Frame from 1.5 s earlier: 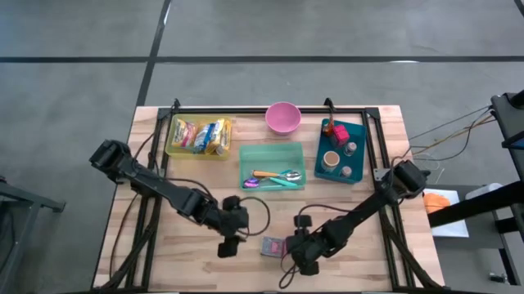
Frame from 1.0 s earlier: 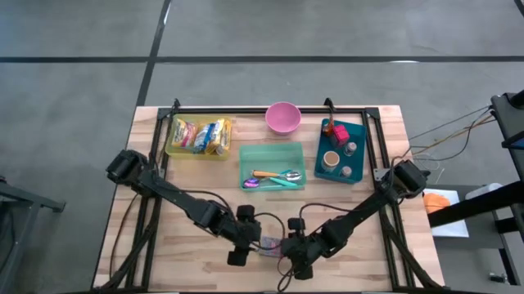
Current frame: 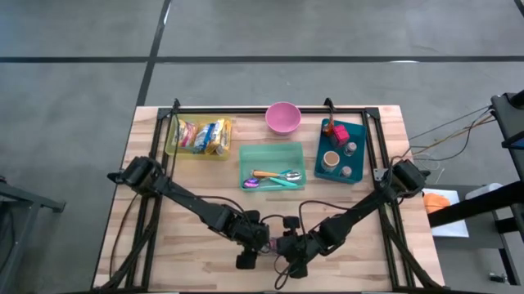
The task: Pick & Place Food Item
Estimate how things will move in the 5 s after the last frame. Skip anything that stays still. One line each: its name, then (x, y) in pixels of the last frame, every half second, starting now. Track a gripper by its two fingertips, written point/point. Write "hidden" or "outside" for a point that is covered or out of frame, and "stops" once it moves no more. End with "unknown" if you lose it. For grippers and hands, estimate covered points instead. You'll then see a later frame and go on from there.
clear jar with pink lid: (269, 246) (269, 246) (269, 247) (269, 245) (269, 244) (269, 245) (268, 245) (267, 244) (264, 234) (262, 233) (264, 237)
robot's left gripper: (261, 238)/(259, 255) (265, 233)/(264, 255) (264, 232)/(264, 254) (264, 234)/(263, 256) (264, 234)/(262, 256) (265, 232)/(264, 253) (262, 240)/(261, 258) (261, 237)/(261, 253) (257, 226)/(257, 242) (256, 228)/(256, 242) (258, 233)/(257, 246)
robot's right gripper: (278, 252)/(277, 245) (278, 252)/(277, 245) (288, 245)/(288, 238) (297, 242)/(297, 235) (299, 244)/(299, 237) (299, 246)/(299, 239) (296, 248)/(296, 241) (289, 247)/(288, 239) (291, 248)/(291, 240) (289, 254)/(290, 239) (288, 259)/(290, 232)

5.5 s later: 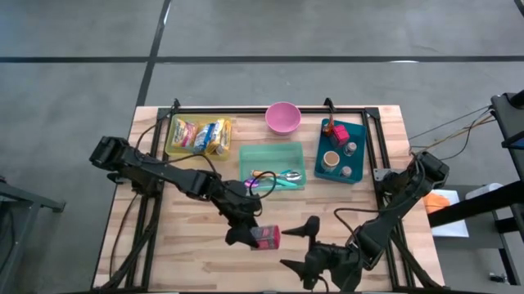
clear jar with pink lid: (265, 238) (267, 241) (267, 243) (266, 244) (270, 240) (290, 208) (320, 163) (336, 147) (348, 144) (348, 149) (347, 152)
robot's left gripper: (260, 234)/(258, 246) (263, 237)/(259, 249) (263, 239)/(259, 251) (263, 239)/(258, 251) (264, 238)/(257, 252) (251, 206)/(250, 221) (241, 184)/(244, 198) (238, 182)/(242, 198) stops
robot's right gripper: (280, 259)/(282, 232) (275, 260)/(274, 233) (273, 258)/(272, 232) (272, 252)/(272, 238) (272, 254)/(272, 239) (291, 215)/(296, 202) (321, 164)/(331, 159) (334, 141)/(345, 139) (347, 140)/(358, 139) (346, 150)/(355, 145) (344, 155)/(351, 148)

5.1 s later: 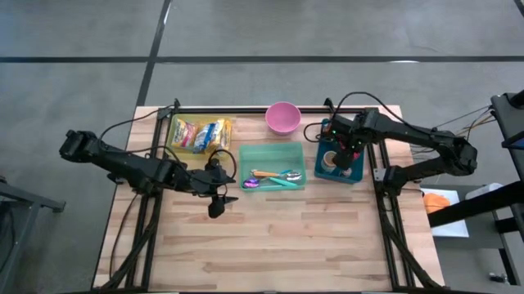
robot's left gripper: (236, 182)/(238, 198) (236, 181)/(238, 198) (236, 181)/(238, 198) (236, 181)/(238, 198) (236, 181)/(238, 198) (236, 181)/(238, 198) (238, 180)/(240, 197) (232, 166)/(233, 184) (231, 172)/(232, 188) (228, 174)/(228, 177) (215, 159)/(215, 161)
robot's right gripper: (345, 156)/(350, 148) (342, 161)/(346, 152) (338, 162)/(343, 152) (336, 164)/(345, 149) (338, 165)/(347, 150) (341, 164)/(351, 149) (339, 152)/(352, 138) (341, 152)/(349, 143) (335, 143)/(336, 142) (335, 147)/(335, 146) (335, 156)/(335, 155)

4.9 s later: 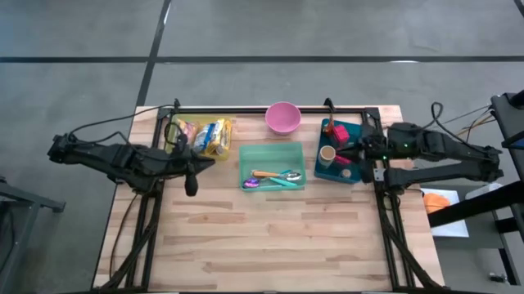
robot's left gripper: (215, 159)/(216, 161) (214, 163)/(215, 165) (213, 163)/(214, 165) (211, 170)/(212, 171) (211, 173)/(211, 175) (211, 177)/(211, 179) stops
robot's right gripper: (335, 154)/(335, 153) (341, 173)/(340, 172) (342, 183)/(341, 182) (337, 187)/(336, 186) (335, 189)/(334, 188) (334, 191)/(333, 190) stops

